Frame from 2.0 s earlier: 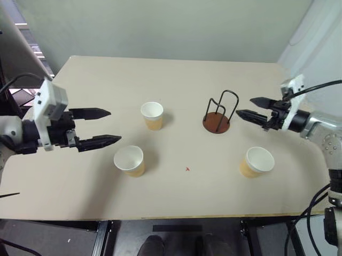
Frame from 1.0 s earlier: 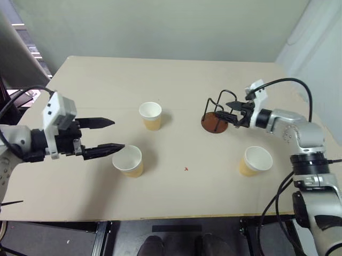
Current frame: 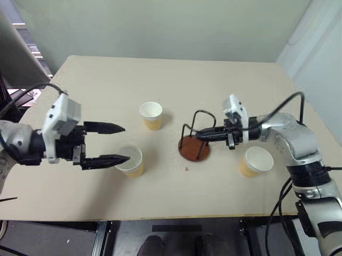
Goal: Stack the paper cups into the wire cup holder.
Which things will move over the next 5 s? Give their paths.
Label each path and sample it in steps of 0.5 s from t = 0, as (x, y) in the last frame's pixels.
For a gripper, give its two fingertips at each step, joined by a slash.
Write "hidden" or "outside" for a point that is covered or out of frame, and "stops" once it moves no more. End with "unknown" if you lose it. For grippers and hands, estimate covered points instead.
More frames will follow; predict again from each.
wire cup holder with wooden base: (196, 139) (186, 166) stops
tan and white paper cup: (256, 162) (256, 162) (256, 162) (256, 162) (256, 161) (254, 161) (235, 146) (216, 131) (201, 134) (194, 146) (189, 158)
left gripper: (125, 130)/(130, 158) (139, 149)/(136, 181) (142, 147)/(139, 180) (144, 146)/(141, 180) (144, 147)/(142, 179) (145, 147)/(146, 176) (147, 142)/(152, 171) (148, 138)/(159, 167) (140, 135)/(153, 163) (135, 137)/(148, 163) (129, 133)/(142, 157)
right gripper: (196, 133)/(195, 137) (193, 166)/(194, 172) (201, 152)/(206, 168) (209, 134)/(220, 162) (234, 138)/(241, 165) (249, 161)/(253, 179) (239, 145)/(236, 163) (229, 129)/(220, 146) (214, 134)/(205, 149) (207, 138)/(204, 155) (209, 127)/(215, 155)

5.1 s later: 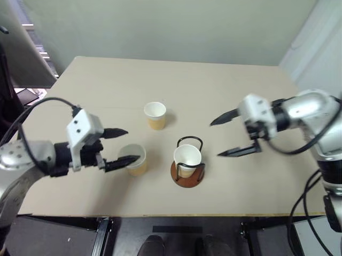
tan and white paper cup: (188, 161) (188, 161) (188, 161) (189, 161) (193, 162) stops
tan and white paper cup: (133, 160) (133, 160) (133, 159) (151, 149) (191, 124) (189, 149) (188, 151) (194, 160) stops
left gripper: (128, 132)/(141, 156) (133, 128)/(138, 151) (137, 139)/(140, 154) (156, 133)/(161, 140) (200, 106)/(205, 115) (200, 134)/(203, 141) (198, 138)/(199, 146) (211, 138)/(193, 164) (168, 91)/(169, 115) (167, 109)/(168, 130) (165, 115)/(167, 118)
right gripper: (209, 125)/(217, 155) (266, 99)/(271, 137) (274, 105)/(278, 146) (277, 106)/(278, 147) (278, 106)/(276, 146) (279, 108)/(275, 148) (279, 108)/(275, 148) (277, 109)/(273, 148) (275, 110)/(270, 148) (273, 113)/(267, 149) (276, 115)/(269, 153)

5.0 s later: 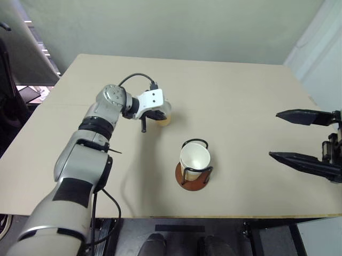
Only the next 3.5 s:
tan and white paper cup: (161, 112) (179, 101) (194, 126) (195, 143) (196, 154) (197, 158) (195, 157) (193, 157)
left gripper: (165, 115)/(167, 118) (179, 102)/(183, 109) (190, 126)/(193, 135) (191, 145)/(193, 155) (199, 148)/(187, 166) (184, 135)/(171, 162) (151, 126)/(148, 153) (127, 133)/(133, 156)
right gripper: (276, 115)/(269, 153) (277, 111)/(270, 149) (280, 118)/(273, 156) (280, 118)/(272, 156) (278, 118)/(270, 155) (271, 123)/(265, 156) (262, 127)/(259, 154) (255, 124)/(252, 149)

